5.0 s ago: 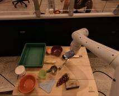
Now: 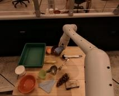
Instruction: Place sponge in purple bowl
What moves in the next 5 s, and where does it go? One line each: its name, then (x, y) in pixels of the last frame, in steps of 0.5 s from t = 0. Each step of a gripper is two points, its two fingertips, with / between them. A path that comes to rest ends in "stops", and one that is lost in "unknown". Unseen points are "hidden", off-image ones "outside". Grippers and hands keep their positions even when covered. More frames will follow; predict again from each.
robot's right gripper: (61, 48)/(61, 48) (61, 49)/(61, 48) (61, 49)/(61, 49) (61, 49)/(61, 49) (61, 50)/(61, 49) (61, 50)/(61, 50) (61, 50)/(61, 50) (61, 50)/(61, 50) (62, 51)/(61, 50) stops

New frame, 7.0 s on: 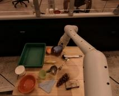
robot's right gripper: (60, 48)/(60, 47) (61, 49)/(58, 46) (63, 51)/(55, 44) stops

